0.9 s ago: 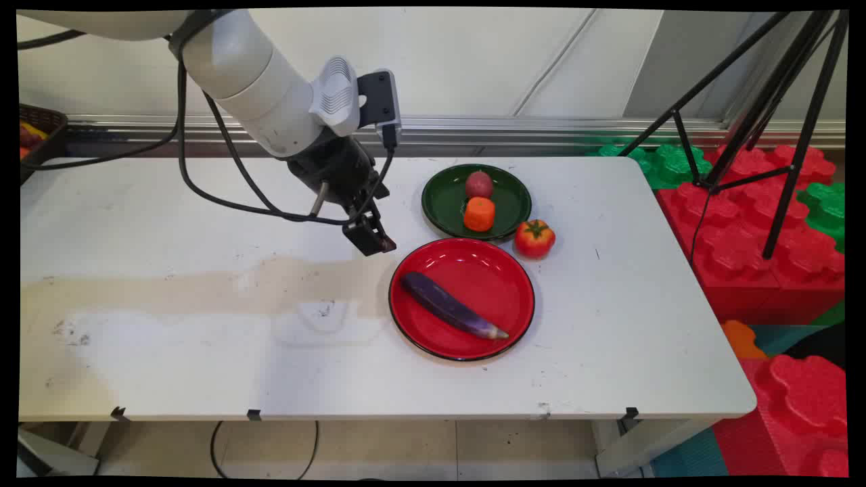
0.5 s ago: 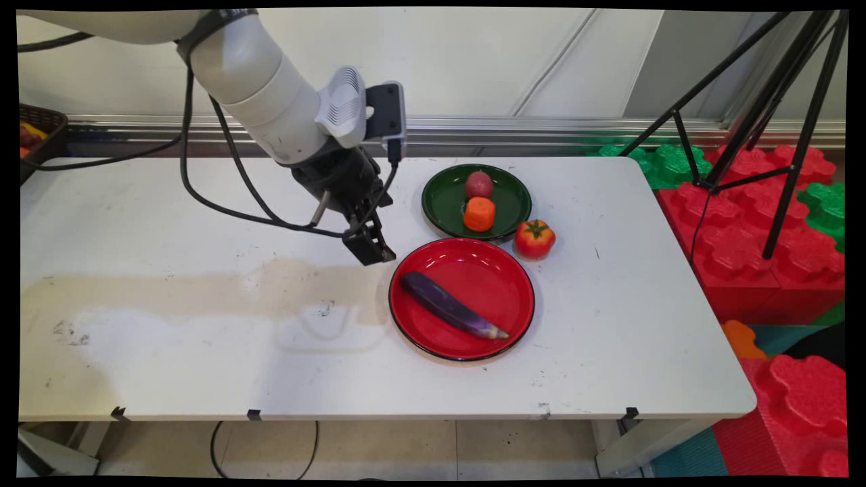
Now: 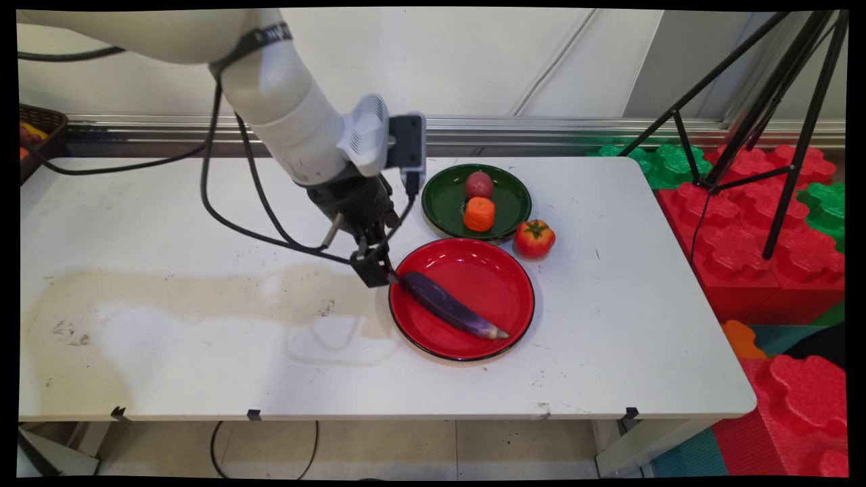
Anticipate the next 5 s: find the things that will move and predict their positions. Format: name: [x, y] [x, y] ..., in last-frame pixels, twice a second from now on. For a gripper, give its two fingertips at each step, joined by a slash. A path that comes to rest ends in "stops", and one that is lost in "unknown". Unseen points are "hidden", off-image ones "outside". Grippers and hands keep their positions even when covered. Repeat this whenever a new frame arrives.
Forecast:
purple eggplant: [451, 306] [451, 306] [451, 306] [451, 306] [451, 305] [454, 302] [455, 281] [427, 242] [390, 203] [365, 187] [356, 194]
black robot gripper: [392, 280]/[395, 222] [408, 295]/[413, 238] [420, 307]/[429, 252] [432, 318]/[444, 266] [438, 325]/[450, 276] [442, 315]/[449, 289] [438, 294]/[444, 269] [419, 253]/[422, 230] [387, 213]/[387, 193] [367, 194]/[364, 175] [360, 201]/[357, 182]

